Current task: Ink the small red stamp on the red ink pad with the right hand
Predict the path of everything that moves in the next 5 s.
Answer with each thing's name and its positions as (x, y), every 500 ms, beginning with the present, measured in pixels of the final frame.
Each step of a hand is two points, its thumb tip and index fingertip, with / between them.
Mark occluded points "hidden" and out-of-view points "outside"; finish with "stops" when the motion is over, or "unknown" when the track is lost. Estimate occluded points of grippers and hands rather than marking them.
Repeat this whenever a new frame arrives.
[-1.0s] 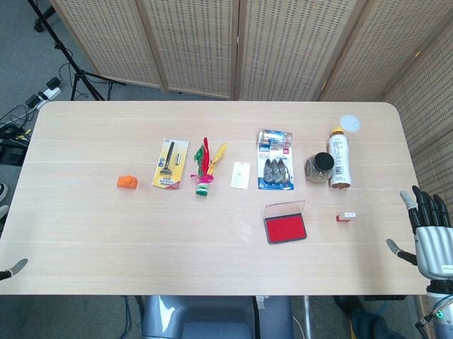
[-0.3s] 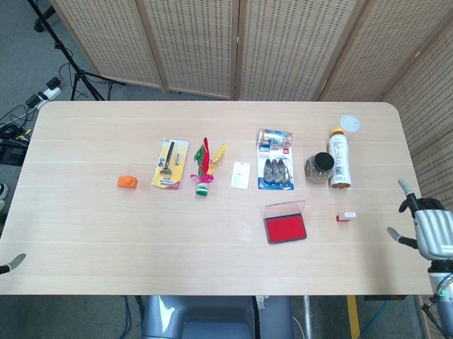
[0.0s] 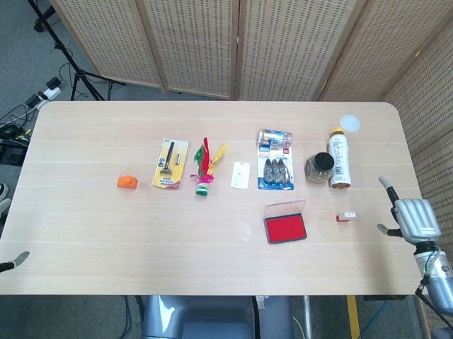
small red and white stamp: (346, 217) (346, 217) (346, 217) (346, 217) (346, 217) (346, 216) (344, 215) (321, 223) (298, 225) (288, 228) (285, 231)
right hand: (378, 225)/(380, 178) (355, 227)/(352, 203) (353, 222)/(352, 207) (350, 221)/(348, 207) (350, 220)/(348, 210) (348, 218)/(347, 213) (348, 218)/(347, 213) (324, 226)/(323, 220) (302, 227)/(298, 221) (290, 231)/(286, 224) (287, 234)/(285, 227)

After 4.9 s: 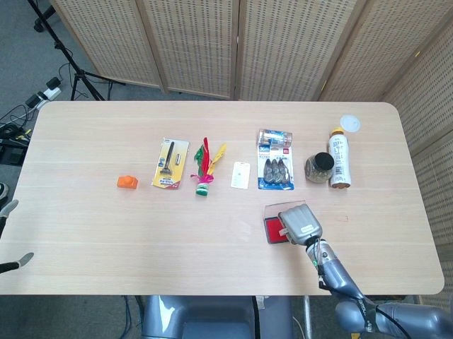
small red and white stamp: (285, 231) (286, 231) (287, 231) (287, 231) (286, 232) (297, 220) (331, 210) (329, 219) (331, 220) stops
right hand: (287, 234)/(285, 227) (288, 234)/(285, 227) (288, 233)/(286, 227) (288, 233)/(286, 227) (288, 235)/(286, 229) (301, 223)/(299, 216) (333, 213)/(333, 207) (333, 221)/(331, 215) (333, 222)/(333, 217) stops

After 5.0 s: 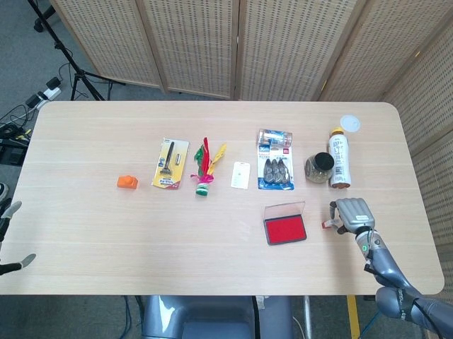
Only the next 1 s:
right hand: (333, 225)/(332, 218) (335, 229)/(330, 208) (371, 228)/(380, 184)

